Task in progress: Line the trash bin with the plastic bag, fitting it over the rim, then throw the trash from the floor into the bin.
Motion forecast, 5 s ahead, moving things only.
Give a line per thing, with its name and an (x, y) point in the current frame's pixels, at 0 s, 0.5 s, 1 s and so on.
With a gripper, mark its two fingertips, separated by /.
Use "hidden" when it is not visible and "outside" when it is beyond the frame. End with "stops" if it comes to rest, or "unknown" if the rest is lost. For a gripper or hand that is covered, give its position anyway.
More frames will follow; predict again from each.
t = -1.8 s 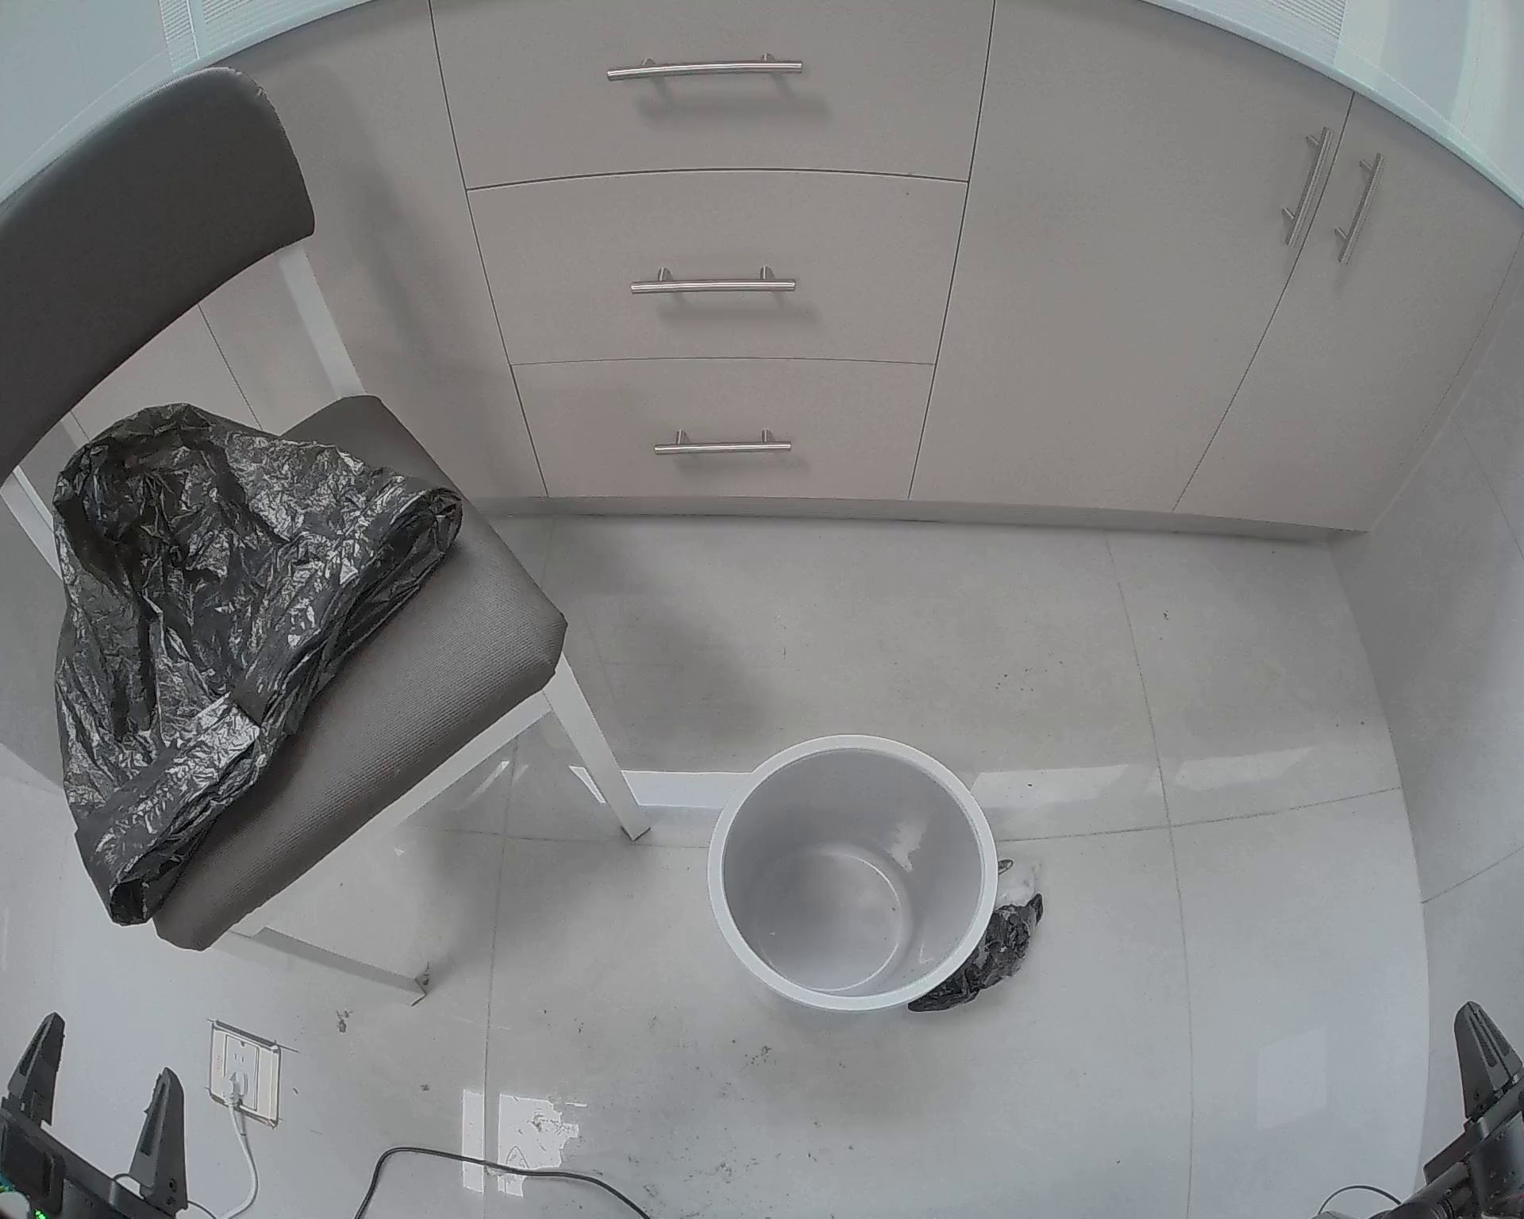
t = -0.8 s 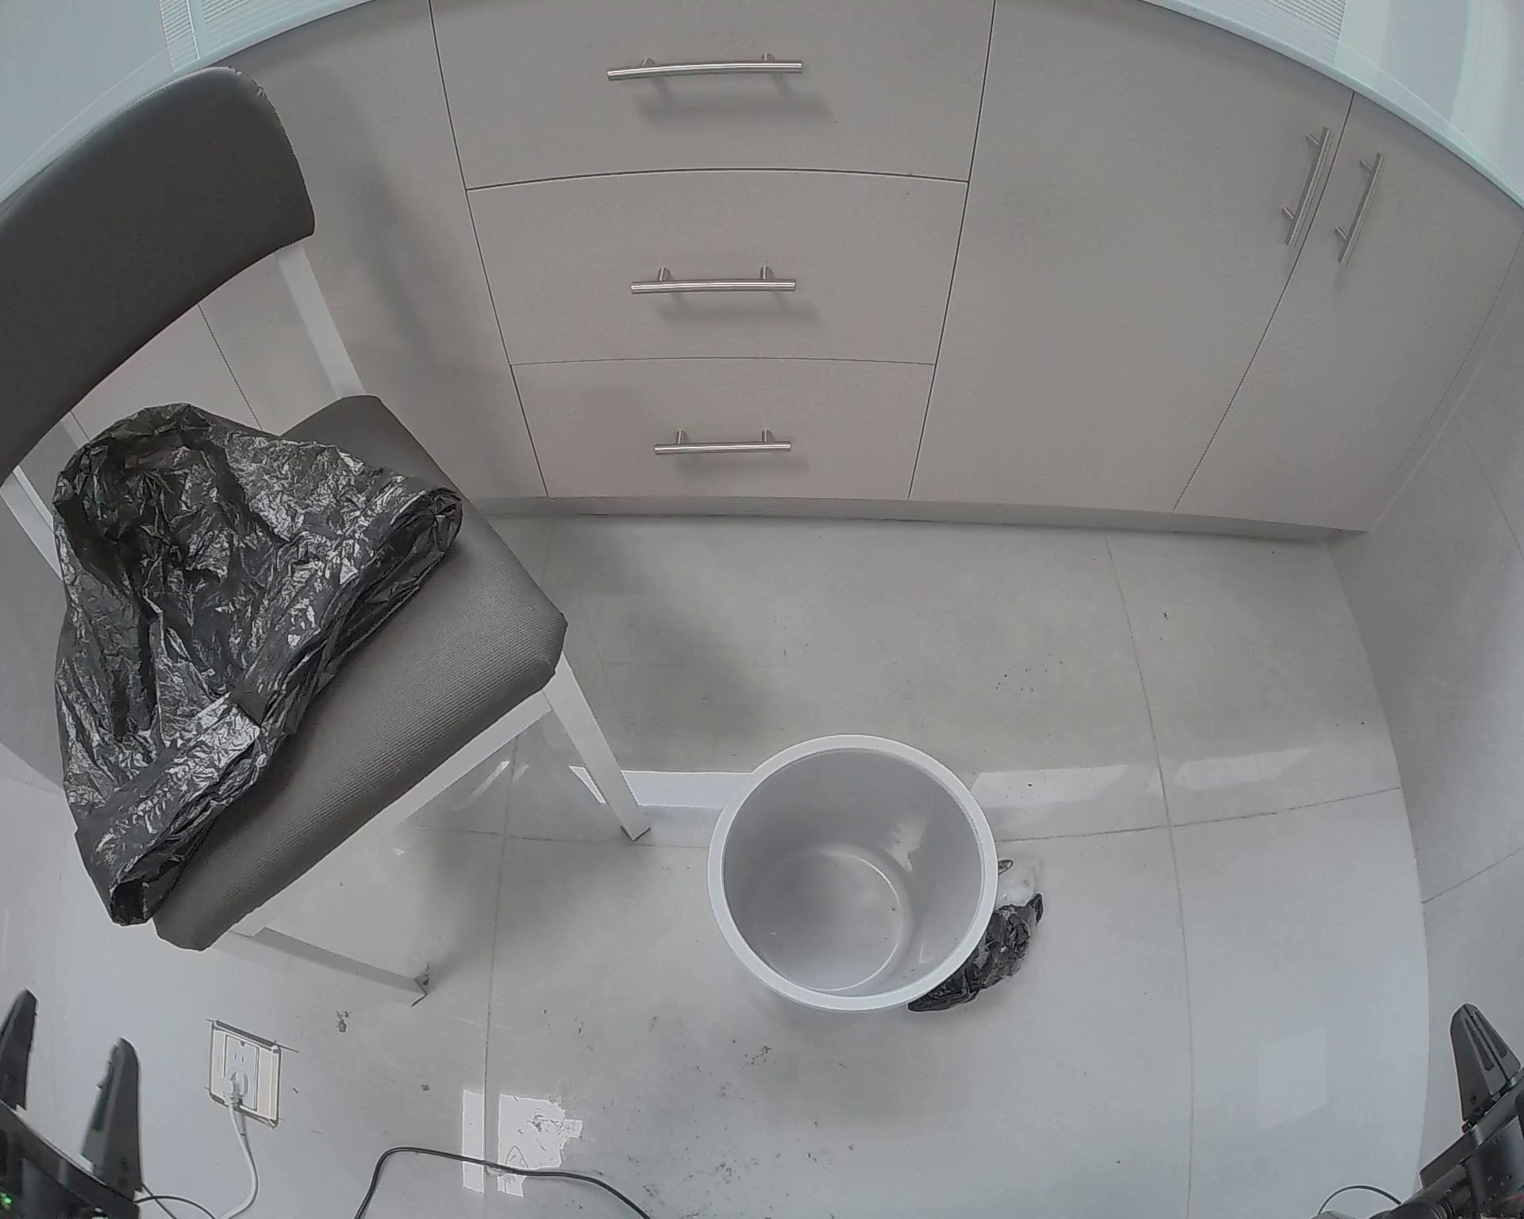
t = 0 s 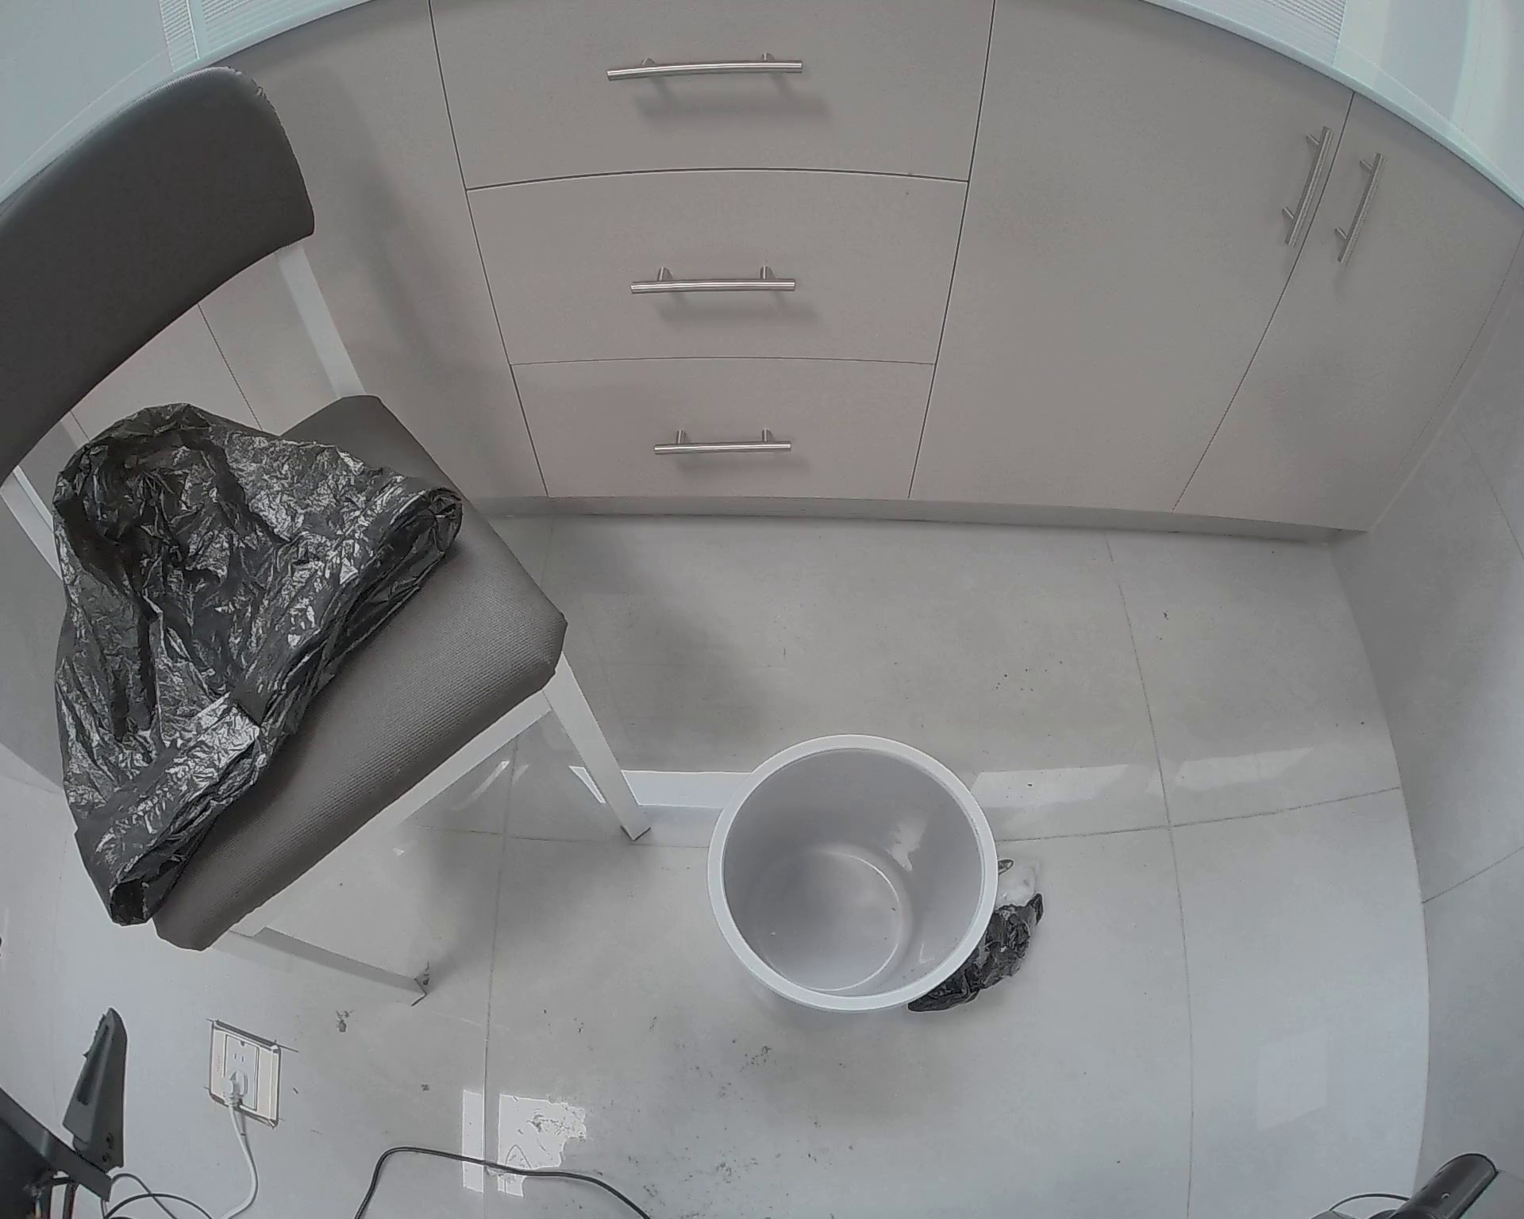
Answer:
black plastic bag: (210, 614) (210, 614) (210, 614) (210, 614) (210, 614) (210, 614) (211, 613) (214, 610) (271, 602) (413, 651) (440, 716)
robot's left gripper: (3, 938)/(118, 1015) (47, 859)/(175, 975) (7, 807)/(111, 924) (23, 833)/(124, 942) (36, 806)/(134, 906) (34, 788)/(129, 881) (48, 785)/(142, 869) (89, 831)/(112, 851) (227, 781)/(232, 782) (366, 635)/(367, 632) (417, 716)/(415, 713)
robot's right gripper: outside (1385, 596)/(1387, 597) (1346, 625)/(1348, 627) (1339, 629)/(1341, 631) (1338, 627)/(1341, 629) (1338, 628)/(1340, 630) (1339, 627)/(1341, 629) (1345, 611)/(1347, 613) (1334, 629)/(1336, 631) (1271, 674)/(1273, 675) (936, 796)/(1053, 747)

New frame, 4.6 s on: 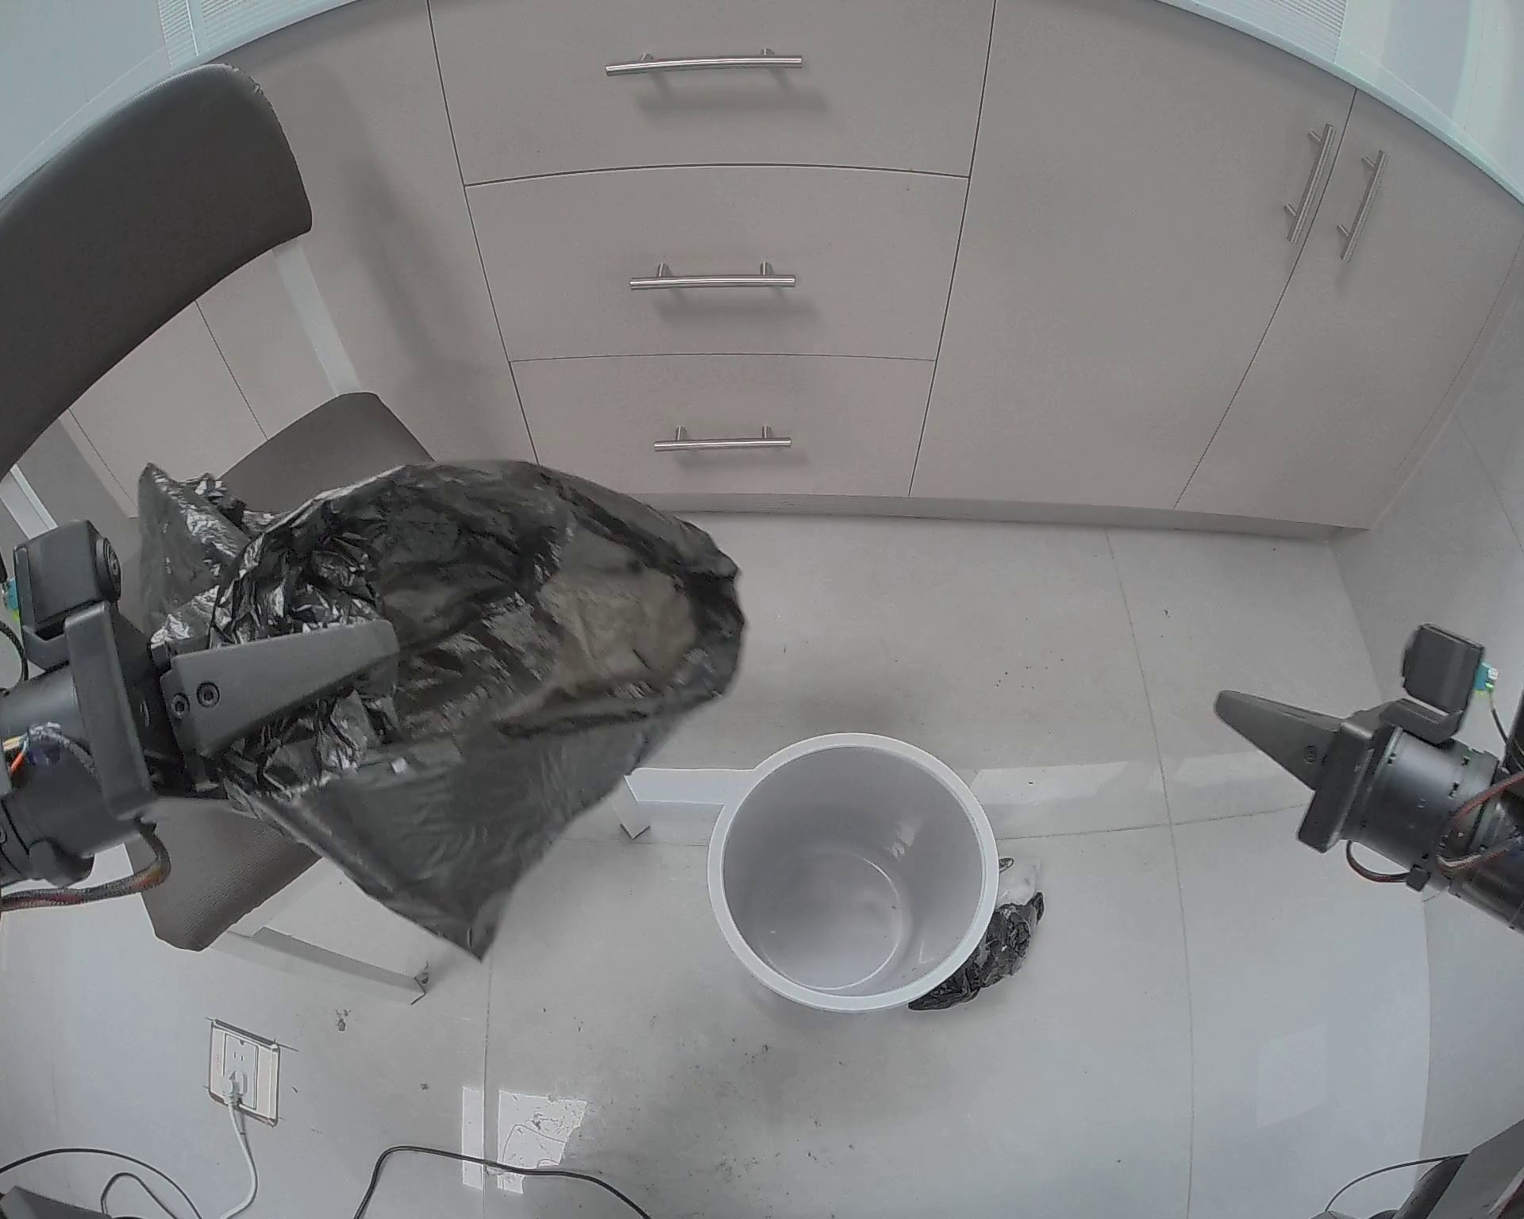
black plastic bag: (445, 664) (439, 728) (432, 792) (419, 852) (409, 862) (407, 876) (395, 892) (383, 908) (377, 929) (367, 952) (469, 936)
robot's left gripper: (388, 647)/(388, 644) (413, 718)/(410, 715) (398, 733)/(394, 731) (389, 748)/(385, 747) (390, 756)/(385, 755) (379, 772)/(374, 772) (372, 772)/(366, 772) (361, 774)/(355, 774) (349, 786)/(342, 787) (347, 787)/(340, 787) (363, 817)/(357, 818)
robot's right gripper: (1221, 692)/(1224, 691) (895, 827)/(1018, 770) (785, 782)/(916, 730) (726, 762)/(858, 714) (701, 777)/(831, 753) (642, 787)/(765, 784) (613, 875)/(729, 885) (594, 915)/(706, 931) (572, 965)/(675, 972) (582, 1024)/(587, 1024) (727, 888)/(732, 890)

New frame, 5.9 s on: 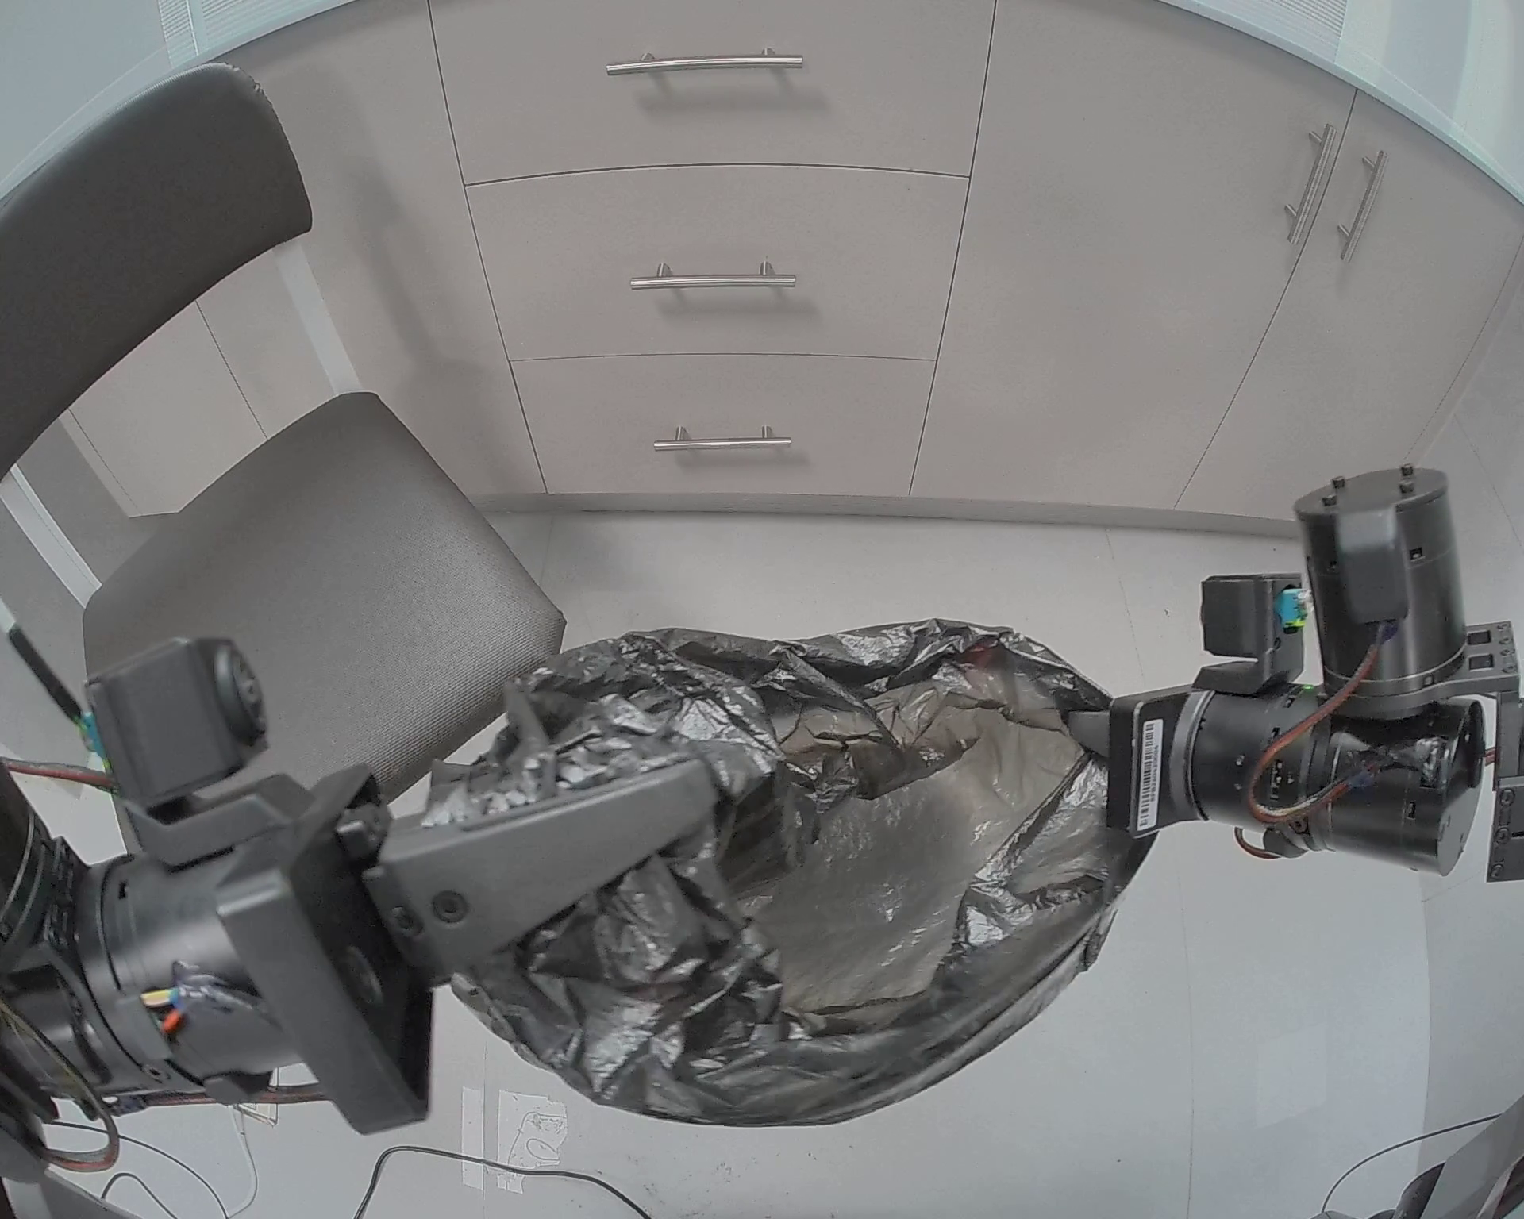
black plastic bag: (795, 862) (933, 835) (1034, 813) (989, 815) (910, 841) (868, 857) (860, 865) (857, 871) (846, 861) (835, 852) (828, 842)
robot's left gripper: (702, 788)/(707, 792) (974, 844)/(982, 847) (992, 824)/(1000, 826) (931, 846)/(937, 848) (846, 869)/(851, 870) (804, 884)/(809, 885) (795, 908)/(800, 909) (768, 901)/(773, 902) (753, 883)/(758, 883) (739, 867)/(745, 867) (728, 857)/(734, 857)
robot's right gripper: (1078, 711)/(1084, 710) (1177, 631)/(1184, 630) (1195, 585)/(1202, 584) (1132, 633)/(1139, 632) (1037, 702)/(1043, 701) (994, 725)/(999, 725) (985, 755)/(991, 754) (1000, 759)/(1005, 758) (995, 757)/(1000, 757) (995, 745)/(1000, 745) (993, 743)/(998, 742)

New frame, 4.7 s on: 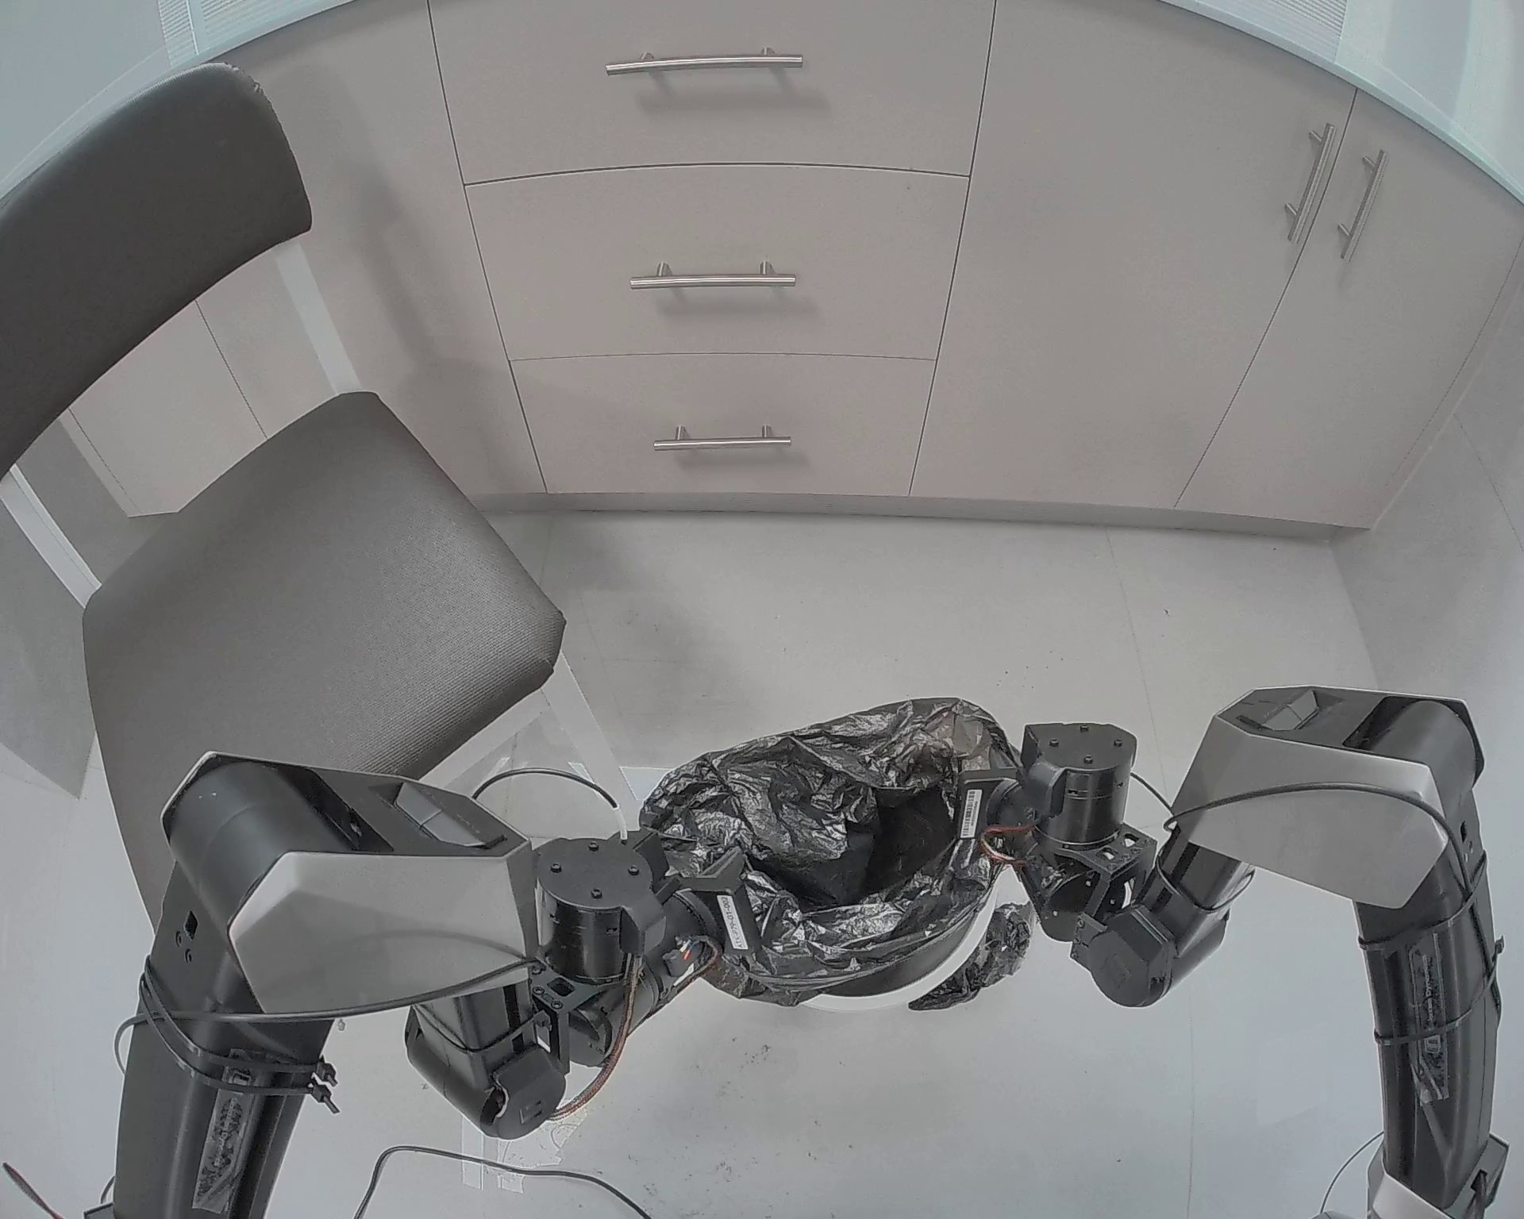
black plastic bag: (831, 848) (826, 838) (821, 829) (817, 819) (841, 862) (858, 898) (865, 923) (871, 940) stops
robot's left gripper: (732, 859)/(738, 859) (727, 853)/(733, 853) (721, 835)/(726, 835) (717, 840)/(722, 839) (725, 913)/(730, 913) (746, 972)/(751, 972) (752, 988)/(758, 988) (767, 1008)/(773, 1009) stops
robot's right gripper: (997, 743)/(1002, 743) (994, 736)/(998, 736) (994, 699)/(998, 699) (998, 700)/(1003, 700) (1036, 756)/(1040, 756) (1054, 816)/(1059, 816) (1056, 845)/(1060, 845) (1047, 862)/(1051, 862) (1017, 867)/(1070, 860) (962, 828)/(1076, 802) (837, 774)/(953, 727)

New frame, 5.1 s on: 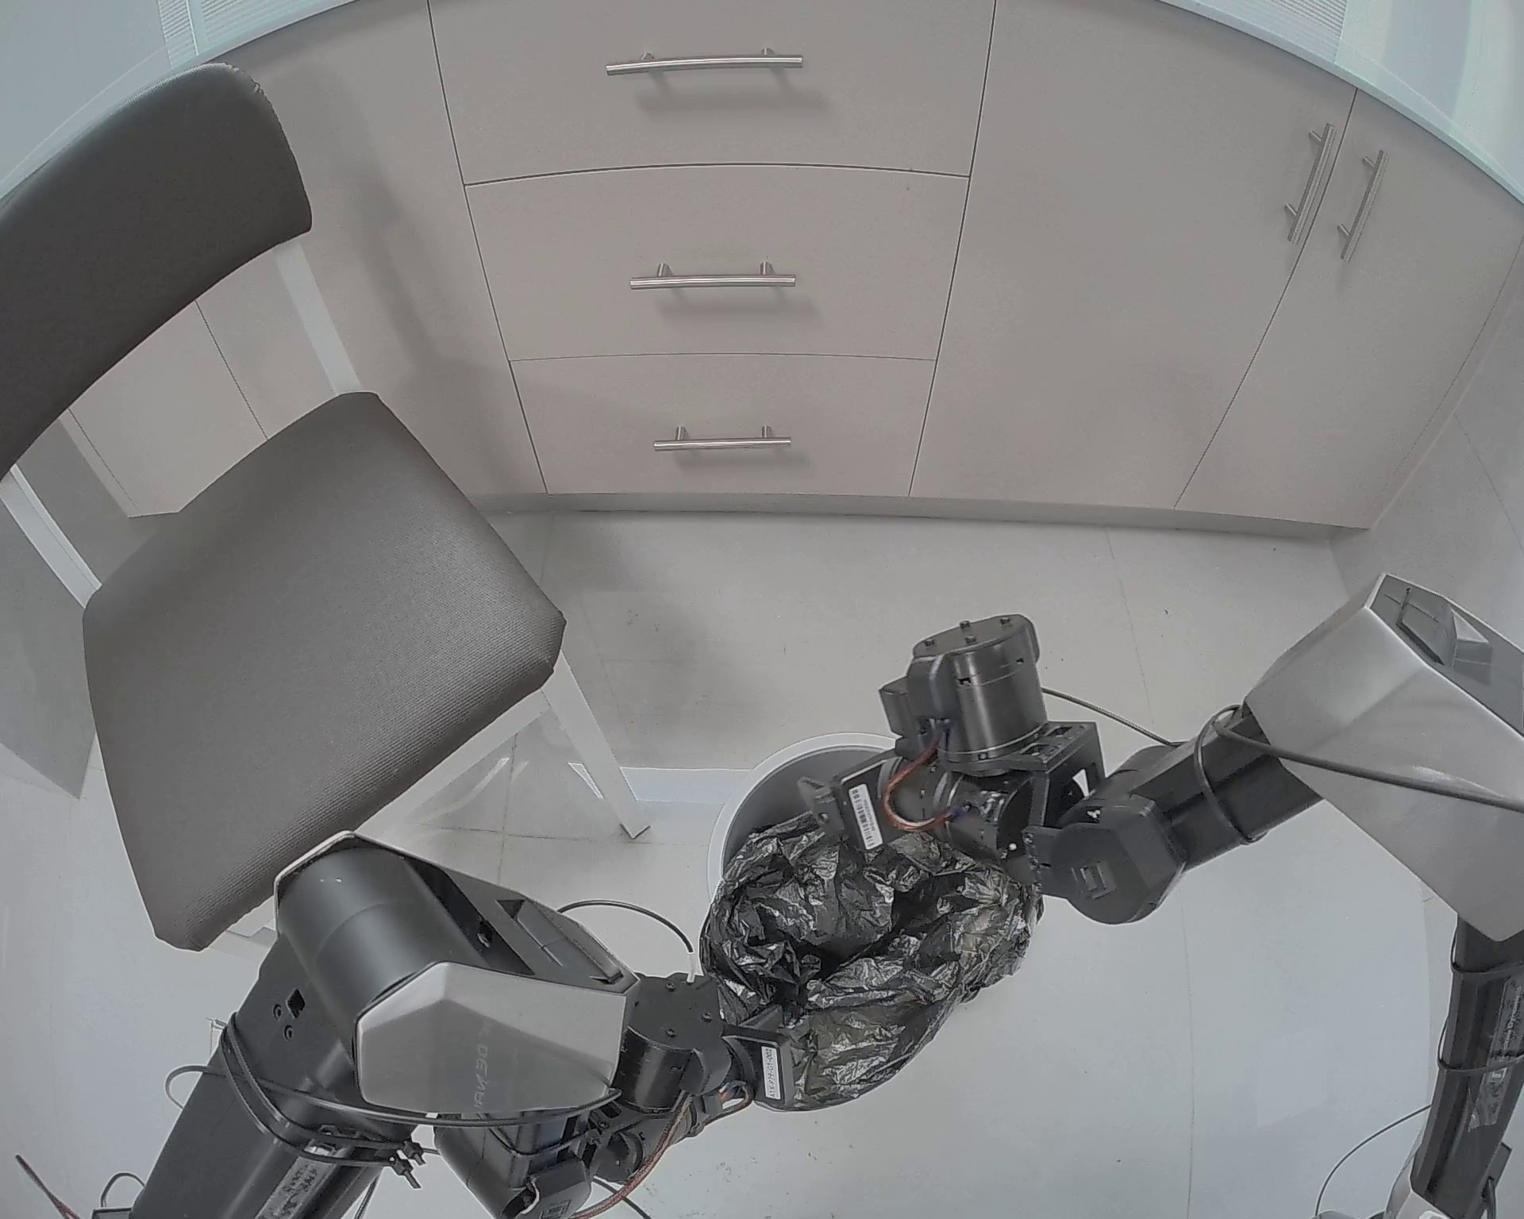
black plastic bag: (862, 940) (863, 940) (864, 940) (865, 938) (868, 928) (863, 903) (855, 886) stops
robot's left gripper: (772, 1014)/(777, 1015) (771, 1014)/(777, 1014) (772, 1014)/(777, 1015) (771, 1014)/(776, 1015) (782, 1001)/(788, 1002) (775, 944)/(781, 945) (757, 917)/(762, 918) (749, 908)/(755, 908) stops
robot's right gripper: (806, 776)/(922, 723) (779, 855)/(892, 789) (800, 879)/(911, 815) (816, 835)/(922, 775) (823, 806)/(929, 751) (833, 773)/(941, 724) (828, 750)/(938, 708) (817, 739)/(926, 700) stops

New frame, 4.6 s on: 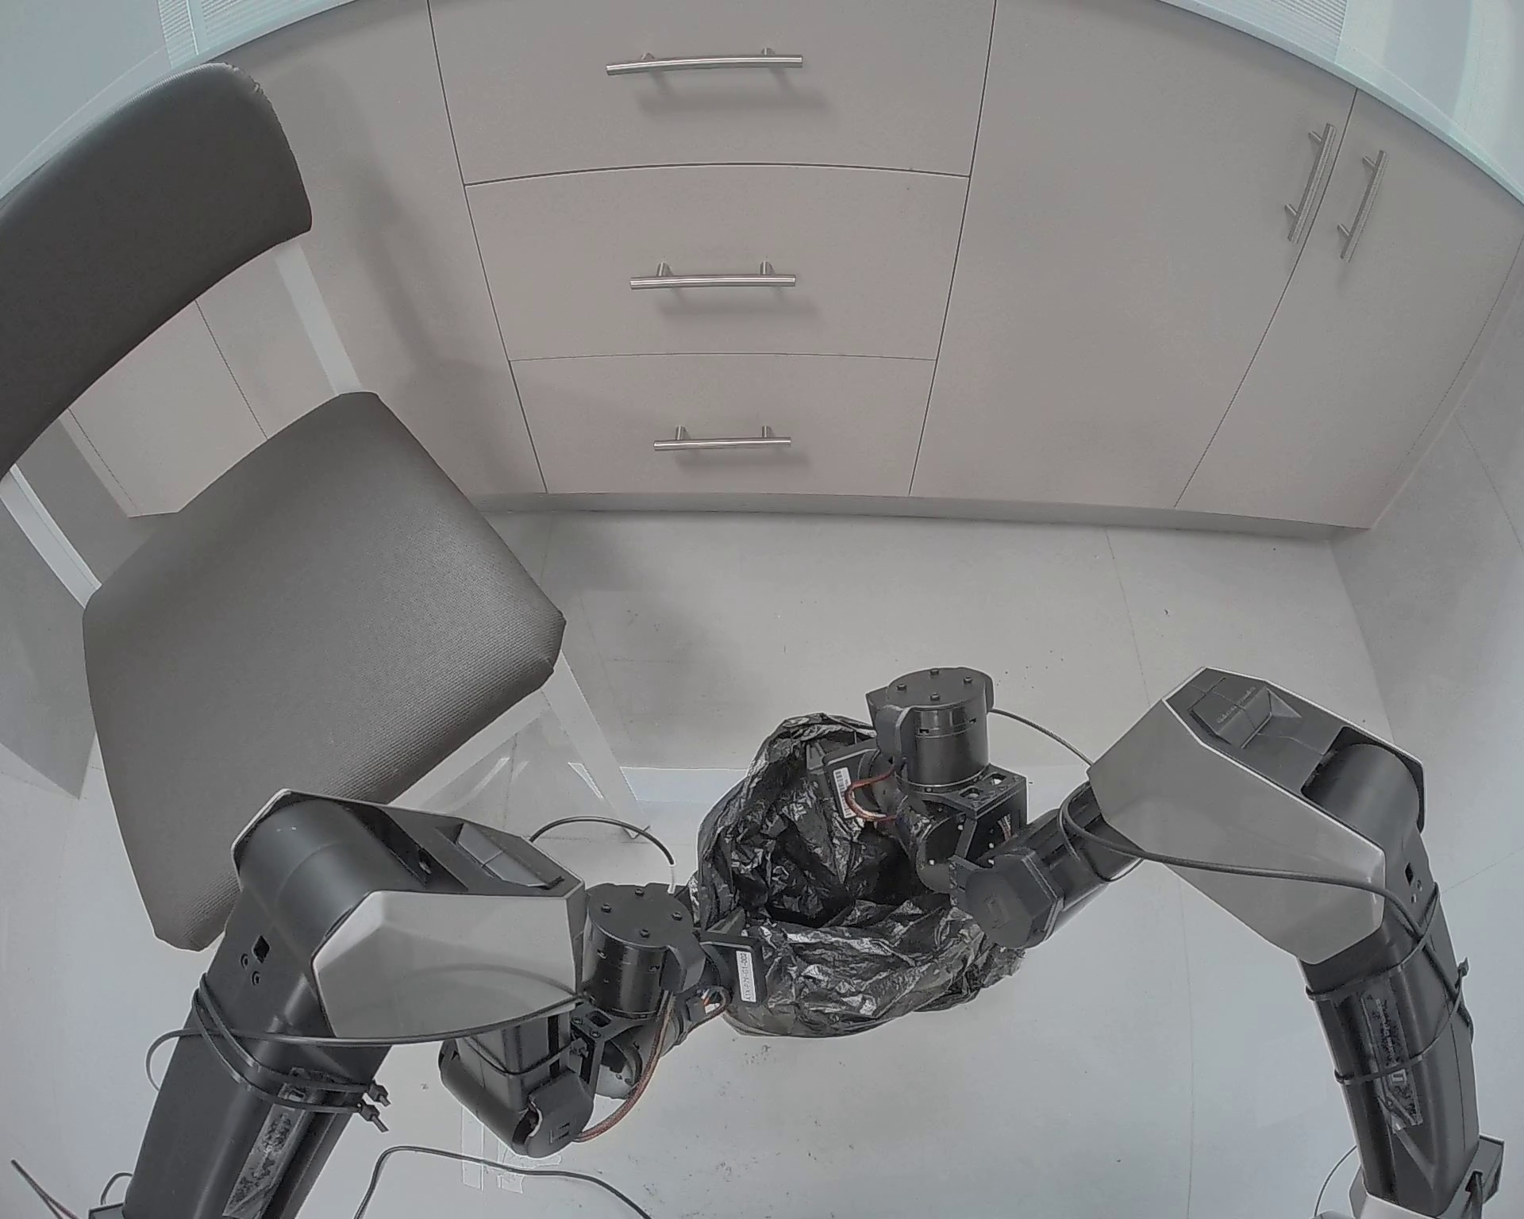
robot's left gripper: (734, 917)/(739, 917) (741, 911)/(746, 912) (687, 901)/(801, 908) (653, 880)/(764, 880) (618, 857)/(729, 851) (600, 846)/(709, 838) (593, 852)/(701, 844) (598, 875)/(705, 872) (600, 901)/(706, 901) (620, 905)/(724, 907) (626, 900)/(728, 897)
robot's right gripper: (818, 735)/(927, 699) (818, 731)/(927, 696) (821, 725)/(930, 690) (822, 720)/(932, 687) (823, 714)/(933, 682) (833, 699)/(941, 670) (846, 686)/(951, 660) (857, 687)/(960, 662) (863, 687)/(966, 663) (864, 682)/(971, 655) (883, 742)/(990, 714)

